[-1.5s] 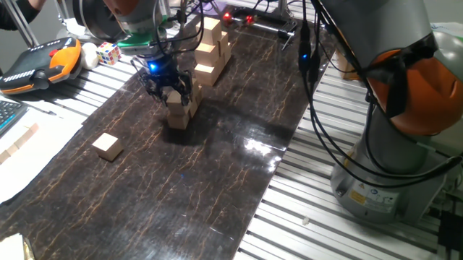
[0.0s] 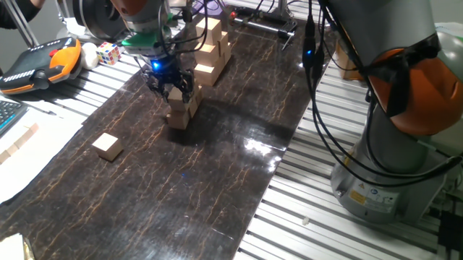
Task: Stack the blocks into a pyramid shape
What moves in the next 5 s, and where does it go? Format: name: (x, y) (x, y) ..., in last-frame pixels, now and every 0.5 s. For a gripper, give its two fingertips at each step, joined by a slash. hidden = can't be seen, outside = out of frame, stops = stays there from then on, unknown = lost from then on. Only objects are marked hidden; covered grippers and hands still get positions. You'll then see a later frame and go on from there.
gripper: (169, 100)/(185, 101) (169, 99)/(185, 100) (167, 99)/(185, 100) (167, 98)/(185, 99) (160, 100)/(182, 101) (151, 111)/(172, 113) (151, 113)/(170, 113) (159, 116)/(165, 115) stops

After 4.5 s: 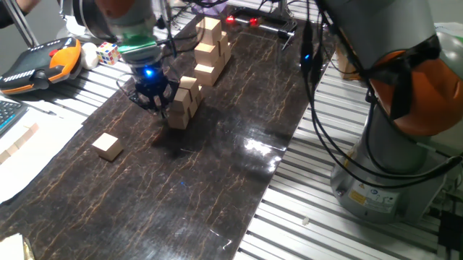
wooden cube block: (108, 147) (108, 147) (108, 147) (108, 147) (108, 147) (108, 147) (108, 146) (109, 146) (110, 145) (117, 138) (129, 127)
gripper: (162, 115)/(162, 115) (162, 115)/(162, 115) (161, 115)/(161, 115) (132, 120)/(143, 112) (117, 131)/(131, 119) (106, 139)/(120, 126) (101, 142)/(118, 128) (98, 147)/(115, 133) (97, 149)/(114, 135) (100, 148)/(114, 136) (112, 136)/(125, 123)

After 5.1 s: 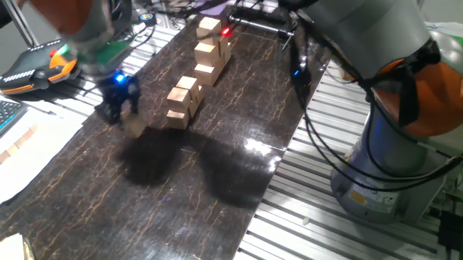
wooden cube block: (132, 123) (145, 110) (144, 111) (144, 112) (152, 100) (160, 87) (173, 81) (182, 78) stops
gripper: (124, 126)/(136, 114) (138, 113)/(149, 101) (136, 114)/(147, 102) (136, 114)/(147, 102) (140, 105)/(150, 92) (153, 88)/(162, 76) (170, 81)/(178, 70) (175, 80)/(183, 70) (177, 81)/(184, 71) stops

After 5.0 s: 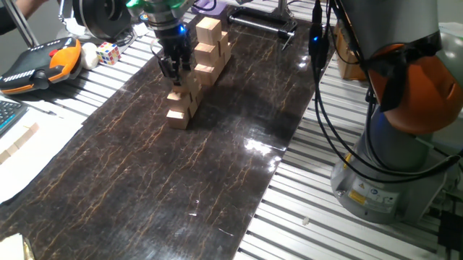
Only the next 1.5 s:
gripper: (179, 84)/(187, 73) (172, 80)/(182, 68) (157, 74)/(166, 64) (150, 79)/(152, 77)

